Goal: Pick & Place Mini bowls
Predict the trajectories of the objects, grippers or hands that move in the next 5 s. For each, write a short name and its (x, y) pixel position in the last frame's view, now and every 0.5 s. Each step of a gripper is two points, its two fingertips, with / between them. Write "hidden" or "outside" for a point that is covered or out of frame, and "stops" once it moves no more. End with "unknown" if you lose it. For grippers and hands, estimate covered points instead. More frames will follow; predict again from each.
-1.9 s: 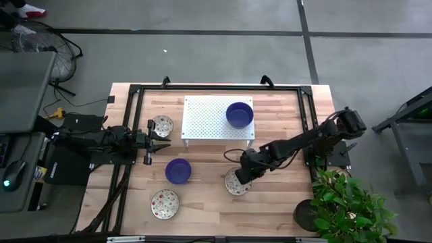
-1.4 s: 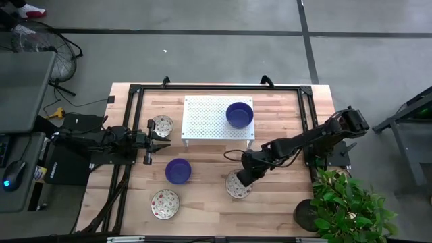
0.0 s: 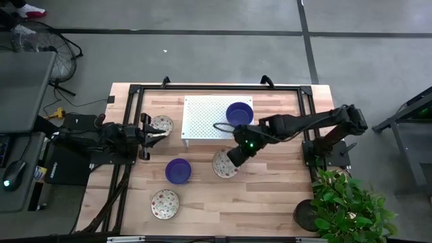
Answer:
white floral mini bowl: (226, 163) (230, 155) (237, 154) (239, 155) (240, 155) (240, 156) (242, 156) (243, 158) (246, 161) stops
robot's left gripper: (166, 132)/(166, 136) (173, 128)/(173, 132) (198, 135)/(196, 137) (216, 150)/(213, 151) (226, 154)/(223, 154) (226, 155)/(223, 155) (227, 155)/(222, 154) (227, 154)/(222, 152) (228, 156)/(224, 153) (233, 160)/(229, 155) (235, 163)/(232, 159)
robot's right gripper: (236, 158)/(236, 158) (233, 147)/(233, 147) (250, 151)/(250, 151) (249, 150)/(249, 150) (249, 151)/(249, 151) (249, 151)/(249, 151) (252, 151)/(252, 151) (252, 152)/(252, 152) (254, 154)/(254, 154) stops

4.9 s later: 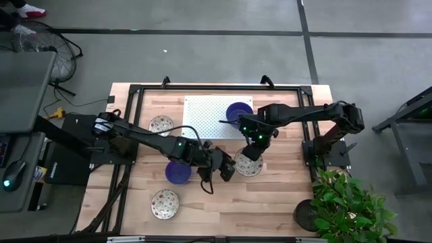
white floral mini bowl: (248, 162) (249, 161) (247, 162) (245, 161) (242, 161) (240, 160) (238, 158) (229, 139) (211, 122) (200, 113) (200, 113)
robot's left gripper: (235, 162)/(232, 158) (238, 164)/(234, 160) (239, 159)/(234, 155) (237, 161)/(233, 158) (233, 157)/(232, 157) (233, 157)/(233, 157) (228, 153)/(228, 153) (217, 141)/(217, 141) (200, 128)/(200, 128) (191, 119)/(191, 119) (191, 121)/(191, 122)
robot's right gripper: (256, 156)/(256, 156) (256, 156)/(256, 156) (254, 157)/(254, 157) (251, 155)/(251, 155) (249, 155)/(249, 155) (246, 156)/(248, 154) (253, 149)/(256, 145) (271, 129)/(275, 126) (276, 129)/(280, 126) stops

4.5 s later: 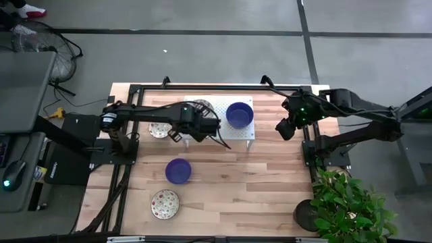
robot's left gripper: (191, 119)/(191, 119) (191, 121)/(191, 122) (193, 119)/(193, 119) (193, 118)/(193, 118) (193, 119)/(193, 119) (193, 120)/(192, 121) (196, 117)/(195, 119) (195, 120)/(194, 122) (198, 123)/(196, 124) (201, 122)/(197, 126) (202, 122)/(196, 127)

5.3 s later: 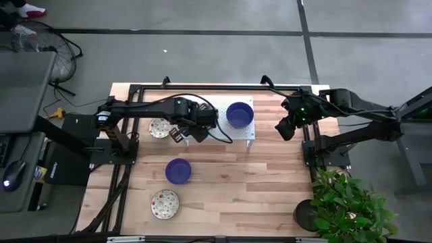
robot's left gripper: (198, 121)/(191, 126) (195, 113)/(190, 120) (179, 99)/(177, 108) (168, 109)/(168, 117) (163, 112)/(163, 118) (153, 115)/(155, 120) (151, 113)/(154, 118) (152, 114)/(155, 119) (153, 117)/(156, 121) stops

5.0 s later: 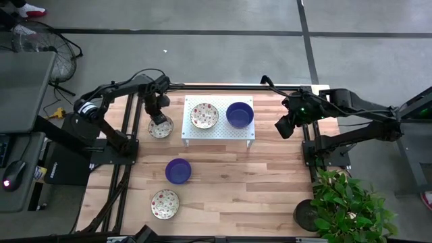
white floral mini bowl: (161, 126) (161, 126) (160, 124) (159, 123) (159, 117) (169, 108) (180, 109) (195, 108) (199, 110) stops
robot's left gripper: (155, 118)/(157, 121) (155, 119)/(157, 121) (157, 121)/(157, 122) (156, 121)/(156, 122) (155, 109)/(155, 109) (166, 98)/(166, 98) (176, 101)/(176, 101) (193, 100)/(193, 100) (195, 103)/(195, 103) stops

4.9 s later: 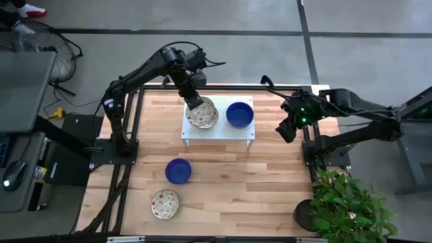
robot's left gripper: (195, 104)/(195, 104) (195, 104)/(195, 104) (196, 105)/(196, 105) (196, 104)/(196, 104) (196, 104)/(196, 104) (198, 105)/(198, 105) (198, 104)/(199, 106) (198, 102)/(199, 106) (197, 102)/(198, 105) (194, 99)/(196, 103) (191, 96)/(192, 100)

